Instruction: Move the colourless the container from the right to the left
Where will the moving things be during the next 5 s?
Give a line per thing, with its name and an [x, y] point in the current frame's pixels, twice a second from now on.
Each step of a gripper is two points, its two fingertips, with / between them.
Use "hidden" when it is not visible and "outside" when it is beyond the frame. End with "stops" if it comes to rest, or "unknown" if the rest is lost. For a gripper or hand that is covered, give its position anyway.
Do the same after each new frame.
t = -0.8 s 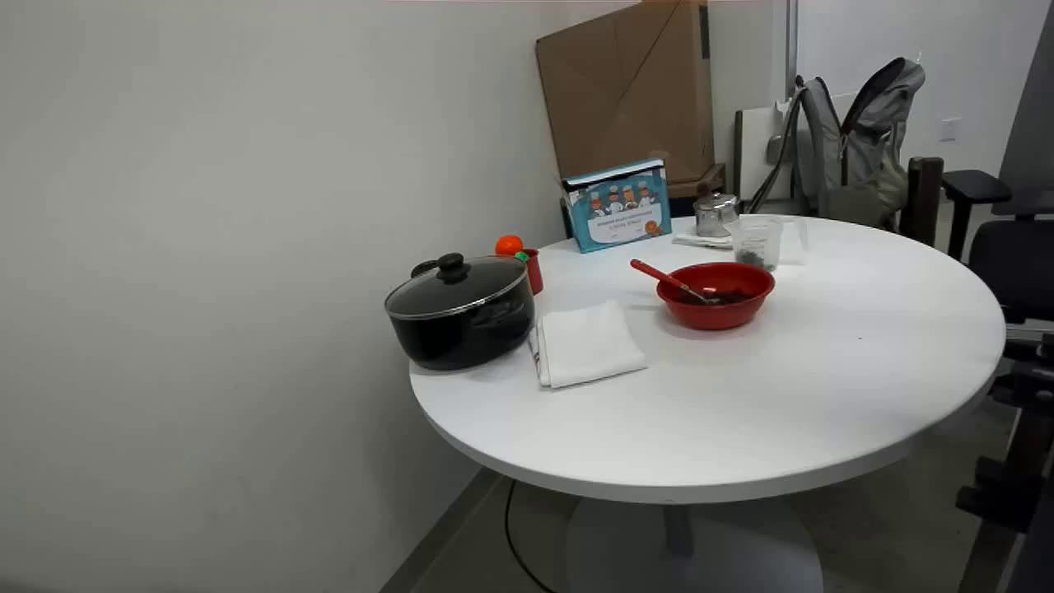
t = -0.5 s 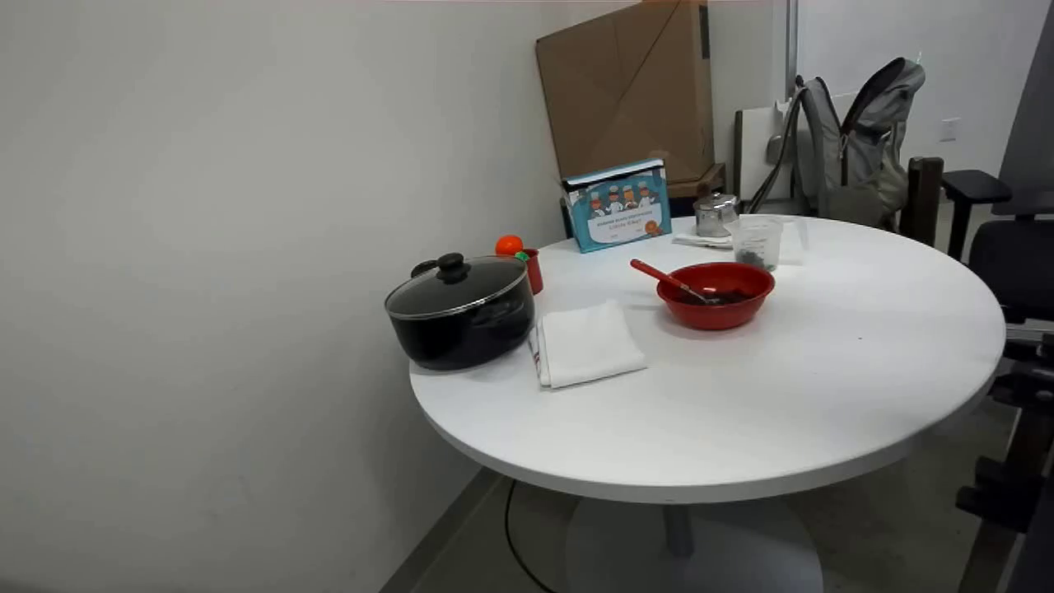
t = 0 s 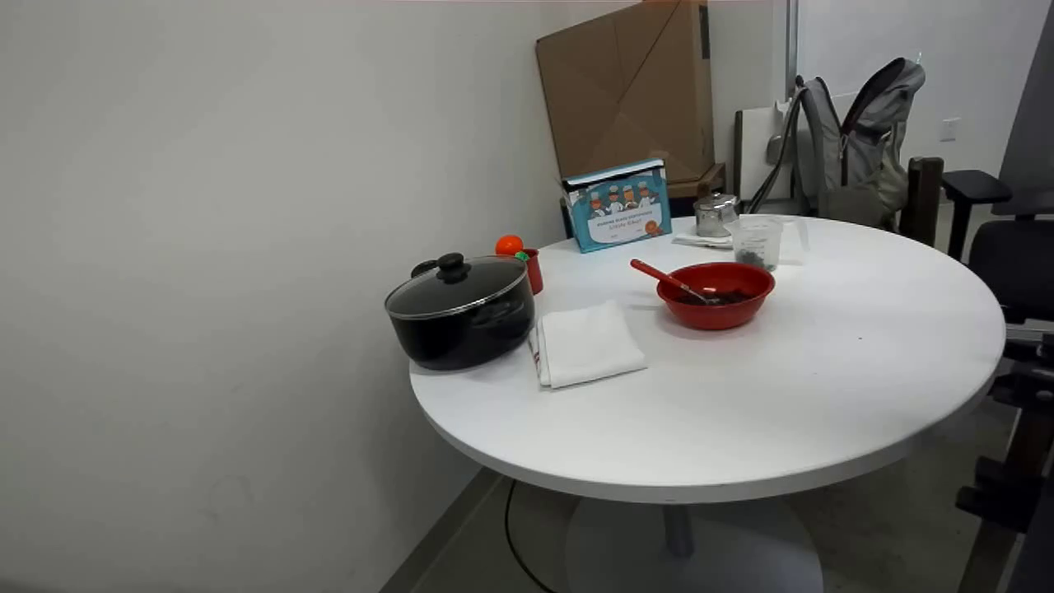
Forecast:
clear plastic measuring cup: [759, 242] [759, 242] [759, 242] [759, 242] [759, 242] [759, 242] [759, 242] [759, 242] [759, 242] [752, 239] [737, 232]
gripper: outside outside [850, 27]/[835, 36] [810, 83]/[778, 103] [810, 122]/[769, 145] [780, 153]/[736, 171] [797, 169]/[753, 188] [795, 193]/[753, 212] [798, 206]/[757, 224] [794, 227]/[770, 238] [769, 235]/[767, 236]

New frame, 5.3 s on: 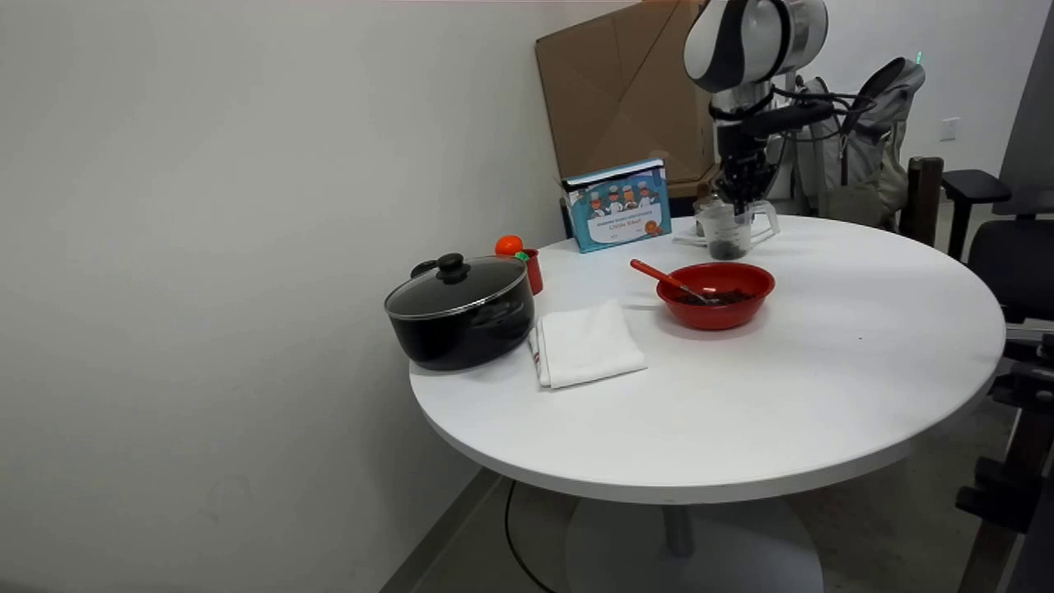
clear plastic measuring cup: [730, 229] [688, 180] [648, 145] [618, 142] [617, 164] [633, 188] [638, 209] [641, 225] [644, 240] [647, 254] [647, 254]
gripper: [746, 224]/[743, 225] [699, 174]/[697, 175] [654, 141]/[653, 141] [608, 133]/[608, 133] [607, 167]/[608, 167] [622, 187]/[624, 188] [627, 207]/[628, 208] [627, 225]/[629, 225] [633, 250]/[635, 250] [630, 249]/[636, 251] [620, 232]/[640, 237]

